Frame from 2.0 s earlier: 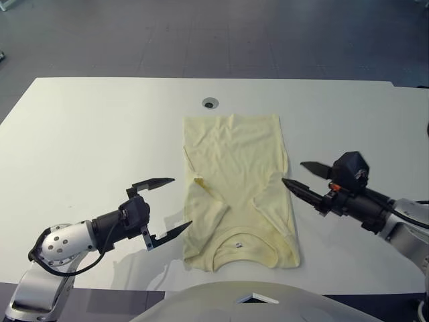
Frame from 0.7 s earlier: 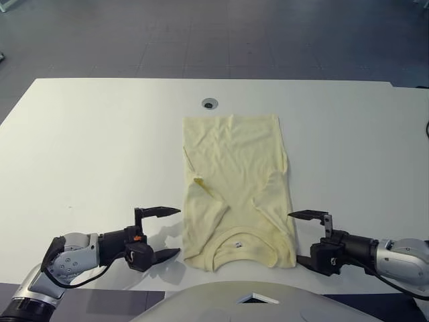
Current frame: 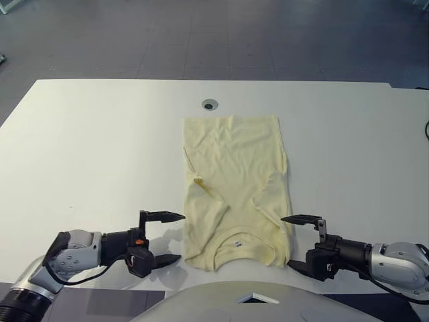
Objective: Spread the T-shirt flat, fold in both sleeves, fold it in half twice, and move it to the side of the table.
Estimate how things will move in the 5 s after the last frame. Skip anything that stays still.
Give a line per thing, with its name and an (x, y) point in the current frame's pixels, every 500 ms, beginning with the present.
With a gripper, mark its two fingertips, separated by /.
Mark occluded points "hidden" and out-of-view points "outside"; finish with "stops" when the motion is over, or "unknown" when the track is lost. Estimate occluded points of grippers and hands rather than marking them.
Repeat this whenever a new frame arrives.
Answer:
pale yellow T-shirt: (237, 193) (237, 193) (237, 193) (237, 193) (236, 194) (238, 198) (240, 201) (241, 208) (241, 225) (240, 233) (239, 224)
left gripper: (186, 217)/(182, 256) (185, 221)/(177, 261) (198, 220)/(190, 261) (198, 235)/(192, 260) (198, 250)/(194, 258) (197, 250)/(191, 258) (192, 245)/(184, 253) (182, 238)/(174, 247) (175, 256)/(168, 267) (168, 273)/(171, 286) (179, 227)/(185, 238)
right gripper: (280, 219)/(287, 262) (281, 219)/(287, 261) (283, 220)/(286, 258) (282, 234)/(286, 257) (281, 249)/(285, 255) (289, 250)/(294, 257) (300, 242)/(305, 251) (314, 226)/(319, 239) (326, 235)/(331, 252) (334, 255)/(340, 272) (316, 208)/(320, 223)

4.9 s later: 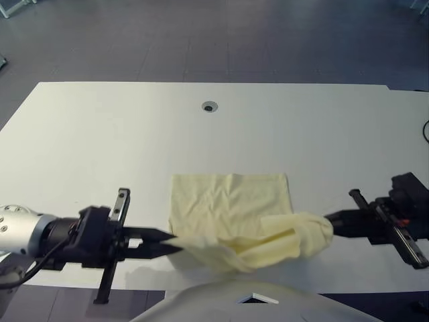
pale yellow T-shirt: (240, 223) (235, 224) (235, 225) (235, 221) (235, 211) (234, 198) (232, 191) stops
left gripper: (178, 237)/(184, 248) (180, 188)/(187, 196) (181, 185)/(187, 196) (186, 187)/(193, 195) (184, 170)/(190, 176) (180, 167)/(186, 173) (176, 165)/(182, 173) (177, 149)/(185, 164) (182, 124)/(194, 148) (198, 203)/(201, 214) (200, 222)/(201, 226)
right gripper: (323, 216)/(328, 232) (287, 176)/(288, 187) (290, 213)/(295, 225) (283, 177)/(284, 185) (282, 167)/(279, 174) (271, 148)/(267, 154) (260, 142)/(257, 147) (256, 138)/(252, 143) (254, 132)/(249, 138) (251, 157)/(252, 161) (252, 160)/(254, 163)

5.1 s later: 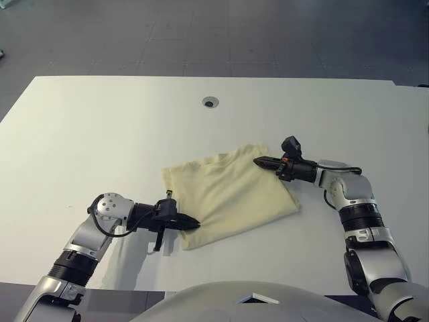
pale yellow T-shirt: (230, 193) (230, 193) (229, 192) (228, 195) (227, 198) (233, 204) (244, 213) (246, 215) (245, 213) (237, 210) (229, 206)
left gripper: (200, 222)/(200, 226) (190, 187)/(196, 203) (181, 152)/(191, 180) (188, 136)/(195, 168) (200, 126)/(201, 159) (216, 106)/(216, 143) (234, 80)/(235, 122) (220, 130)/(221, 171) (201, 170)/(200, 206) (210, 160)/(201, 190) (221, 149)/(205, 171)
right gripper: (253, 160)/(255, 162) (265, 177)/(266, 179) (277, 194)/(278, 196) (264, 215)/(265, 218) (244, 237)/(246, 240) (245, 228)/(247, 231) (260, 198)/(261, 201) (281, 200)/(282, 202) (294, 207)/(295, 209) (273, 216)/(274, 219) (254, 226)/(255, 229)

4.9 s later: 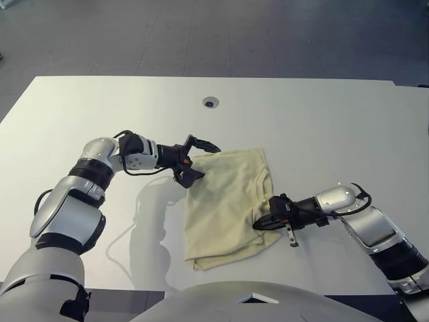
pale yellow T-shirt: (229, 208) (227, 197) (227, 197) (227, 197) (227, 197) (227, 197) (227, 197) (227, 197) (227, 197) (230, 199) (233, 211)
left gripper: (221, 151)/(205, 174) (219, 139)/(202, 160) (217, 140)/(202, 161) (194, 153)/(190, 185) (183, 180)/(181, 217) (182, 201)/(178, 236) (186, 202)/(182, 237) (193, 217)/(187, 242) (193, 228)/(187, 239) (192, 232)/(186, 240) (193, 243)/(185, 252)
right gripper: (253, 225)/(253, 228) (259, 229)/(261, 231) (261, 216)/(262, 220) (280, 202)/(278, 224) (286, 206)/(289, 244) (275, 212)/(283, 251) (261, 204)/(270, 243) (262, 216)/(270, 242) (261, 229)/(269, 241) (269, 237)/(277, 244) (283, 244)/(290, 252)

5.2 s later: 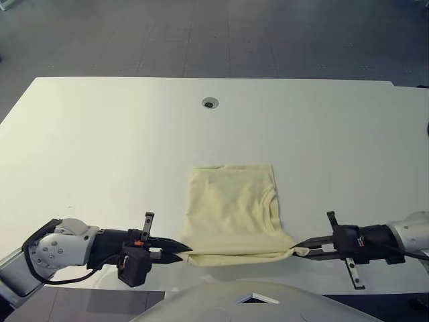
pale yellow T-shirt: (234, 217) (234, 238) (236, 227) (237, 216) (238, 210) (239, 205) stops
left gripper: (193, 250)/(184, 260) (190, 270)/(180, 282) (189, 230)/(186, 241) (189, 195)/(192, 204) (192, 175)/(195, 187) (194, 156)/(198, 170) (204, 167)/(208, 184) (214, 178)/(217, 197) (212, 168)/(218, 192) (203, 145)/(211, 175) (168, 99)/(189, 132)
right gripper: (290, 248)/(295, 255) (303, 264)/(306, 272) (290, 218)/(287, 226) (279, 179)/(272, 188) (276, 174)/(272, 183) (273, 169)/(271, 178) (257, 171)/(256, 178) (241, 174)/(241, 177) (234, 173)/(235, 175) (232, 170)/(233, 172) (226, 189)/(227, 191)

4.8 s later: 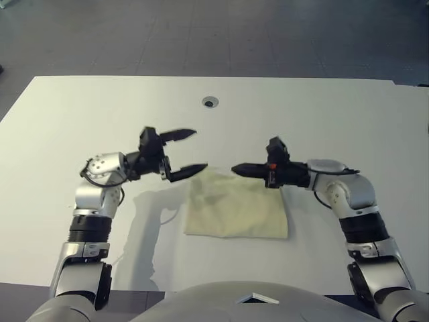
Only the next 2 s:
pale yellow T-shirt: (236, 206) (239, 194) (269, 163) (313, 142) (330, 143)
left gripper: (197, 131)/(208, 164) (151, 82)/(178, 115) (145, 83)/(177, 112) (142, 85)/(177, 108) (139, 85)/(177, 105)
right gripper: (231, 168)/(233, 170) (228, 187)/(229, 190) (262, 156)/(262, 159) (311, 131)/(312, 134) (334, 120)/(335, 123)

